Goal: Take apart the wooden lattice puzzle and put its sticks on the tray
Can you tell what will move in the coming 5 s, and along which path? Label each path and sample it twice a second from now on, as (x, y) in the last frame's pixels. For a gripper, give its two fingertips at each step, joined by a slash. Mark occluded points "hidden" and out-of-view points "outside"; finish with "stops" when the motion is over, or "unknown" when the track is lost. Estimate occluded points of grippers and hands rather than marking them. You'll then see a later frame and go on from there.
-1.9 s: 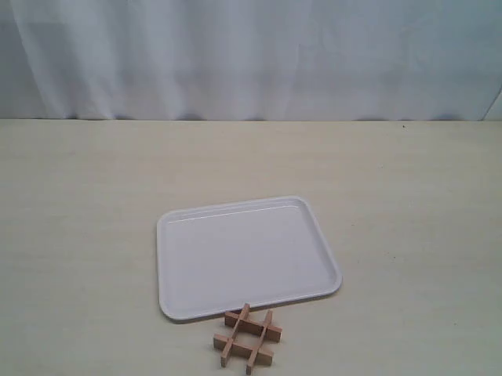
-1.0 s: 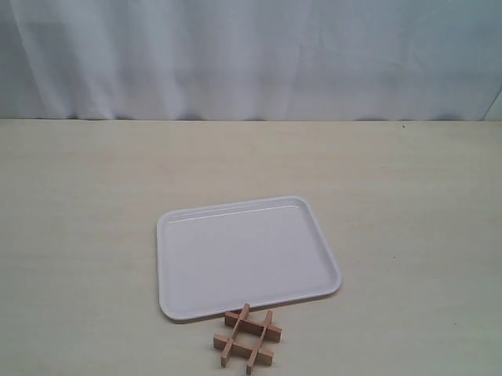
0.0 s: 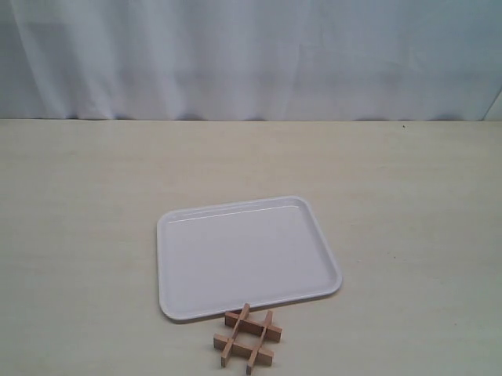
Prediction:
notched wooden stick: (260, 342) (260, 342) (260, 342) (260, 342) (260, 342) (260, 342) (260, 342) (257, 350) (249, 349) (253, 323) (256, 298)
notched wooden stick: (243, 350) (243, 350) (243, 350) (243, 350) (243, 350) (243, 350) (243, 350) (242, 354) (231, 348) (235, 348) (238, 348)
robot's right gripper: outside (378, 191)/(382, 189) (335, 285)/(333, 281) (298, 294)/(295, 291) (283, 301)/(268, 283) (284, 313)/(269, 296) (281, 319)/(265, 303) (276, 328)/(259, 312) (272, 326)/(268, 322) (281, 331)/(277, 327) (271, 288)/(267, 283)

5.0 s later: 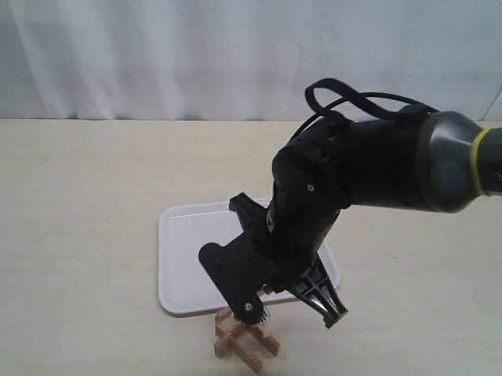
notched wooden stick: (256, 298) (268, 267) (280, 237) (292, 206) (288, 226) (286, 233) (286, 233) hidden hidden hidden (286, 233)
robot's right gripper: (271, 288)/(267, 283) (306, 214)/(308, 210) (302, 210)/(305, 208) (301, 223)/(304, 221) (301, 236)/(323, 220) (288, 199)/(313, 180) (262, 218)/(282, 197) (248, 289)/(245, 252) (281, 314)/(263, 278) (267, 330)/(246, 293) (272, 329)/(252, 298)

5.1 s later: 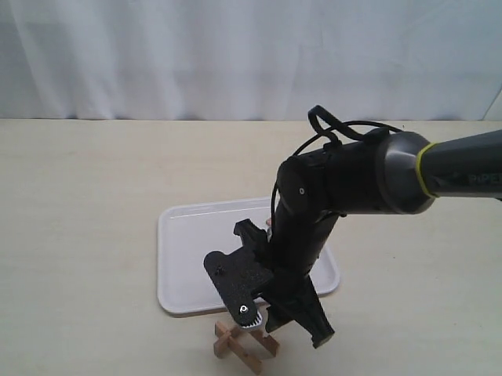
notched wooden stick: (237, 331) (238, 331) (239, 331) (239, 331) (237, 309) (230, 249) (247, 238) (263, 241) (270, 249) (270, 249) hidden
robot's right gripper: (272, 330)/(253, 298) (267, 326)/(257, 310) (263, 321)/(260, 317) (266, 326)/(263, 321) (263, 314)/(260, 309) (251, 263)/(250, 258) (276, 235)/(278, 231) (281, 254)/(283, 251) (278, 245)/(299, 225) (287, 301)/(308, 273) (235, 324)/(258, 292)

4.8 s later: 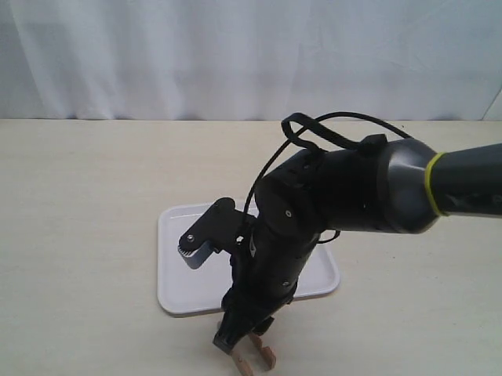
notched wooden stick: (257, 339) (257, 339) (257, 339) (267, 329) (242, 265) (224, 249) (241, 246) (243, 246) (242, 247) hidden (242, 247)
robot's right gripper: (240, 328)/(262, 295) (234, 330)/(257, 299) (239, 336)/(258, 308) (252, 323)/(255, 319) (225, 250)/(228, 246) (208, 239)/(212, 236) (234, 236)/(238, 234) (224, 227)/(250, 212) (239, 257)/(266, 234) (236, 334)/(262, 303) (228, 364)/(255, 335)

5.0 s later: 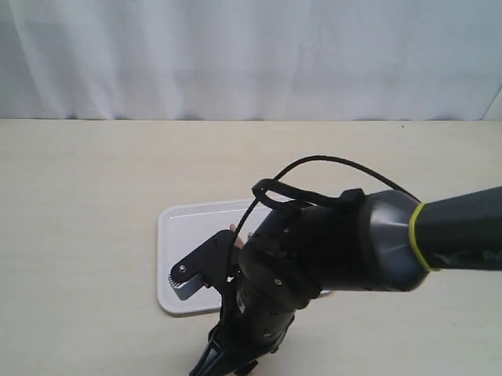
notched wooden stick: (235, 350) (226, 326) (181, 233) (208, 249) (207, 252) stops
robot's right gripper: (229, 363)/(256, 334) (237, 355)/(241, 350) (176, 239)/(180, 236) (207, 255)/(211, 252) (190, 244)/(217, 226) (233, 228)/(238, 225) (343, 227)/(346, 226) (481, 244)/(485, 244) outside outside outside

